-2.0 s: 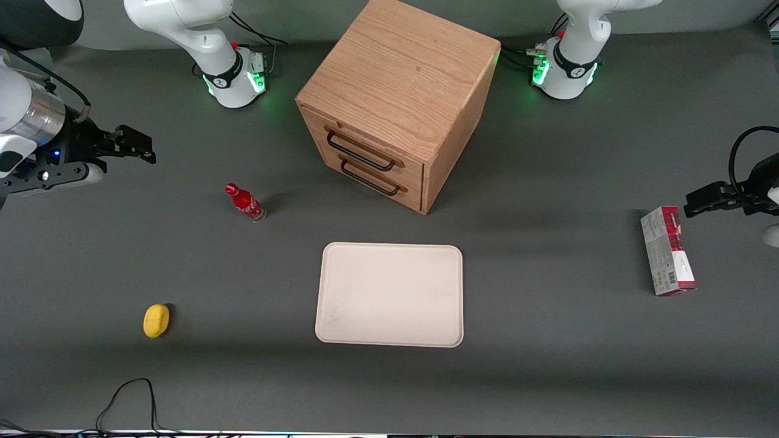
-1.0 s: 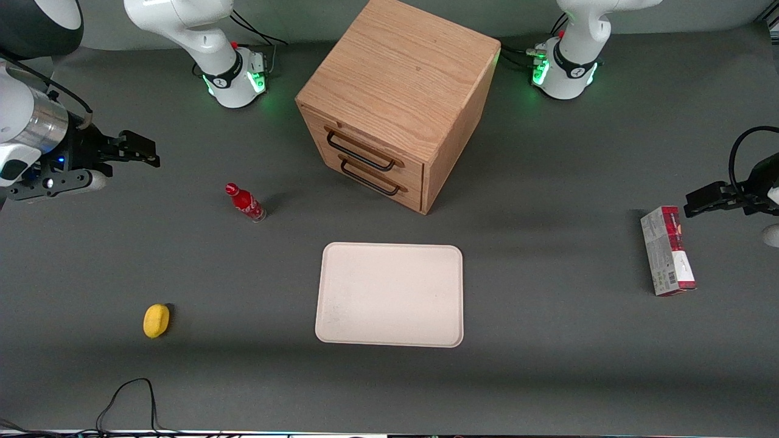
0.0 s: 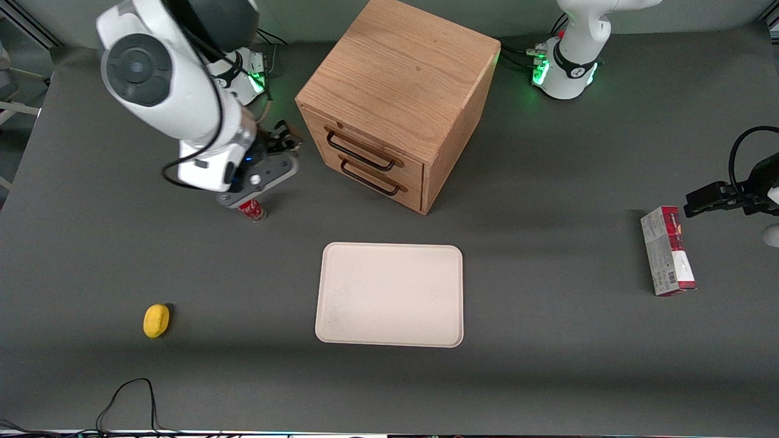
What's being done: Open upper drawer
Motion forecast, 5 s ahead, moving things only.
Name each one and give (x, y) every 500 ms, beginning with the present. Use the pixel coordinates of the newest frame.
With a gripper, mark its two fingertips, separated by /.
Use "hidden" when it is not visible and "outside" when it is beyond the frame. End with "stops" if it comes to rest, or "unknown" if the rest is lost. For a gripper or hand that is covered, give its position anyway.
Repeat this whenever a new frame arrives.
gripper: (265, 173)/(304, 150) (317, 168)/(350, 142) (327, 172)/(356, 144) (329, 181)/(354, 152) (330, 184)/(355, 154) (329, 183)/(354, 153) (329, 179)/(353, 148) (334, 181)/(352, 146) (337, 181)/(354, 147) (341, 184)/(359, 151) (342, 190)/(360, 157)

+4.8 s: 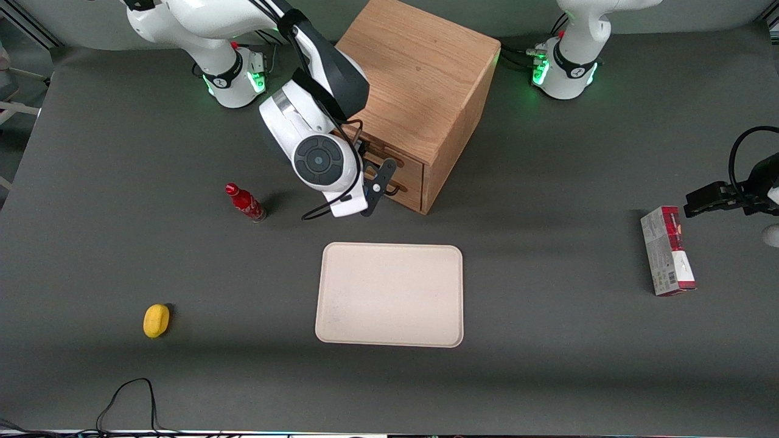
wooden upper drawer with black handle: (391, 100) (385, 109) (377, 122) (370, 136) (362, 149) (353, 161) (346, 173) (341, 180) (338, 186) (335, 190) (334, 193)
gripper: (343, 187)/(361, 154) (335, 197)/(354, 165) (325, 208)/(345, 176) (320, 223)/(341, 192) (309, 237)/(331, 207) (300, 249)/(323, 219) (293, 260)/(317, 230) (287, 267)/(311, 238) (278, 273)/(303, 244) (274, 274)/(300, 246) (255, 279)/(282, 250)

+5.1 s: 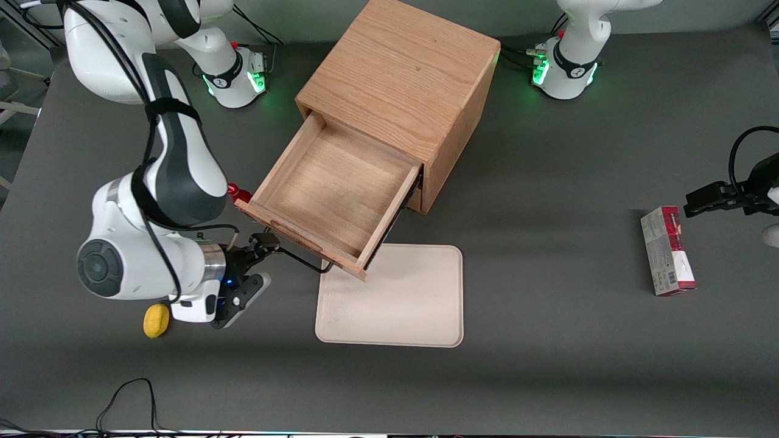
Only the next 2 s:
gripper: (252, 278)/(279, 250) (200, 269)/(229, 241) (131, 224)/(170, 204) (107, 190)/(150, 180) (109, 181)/(153, 171)

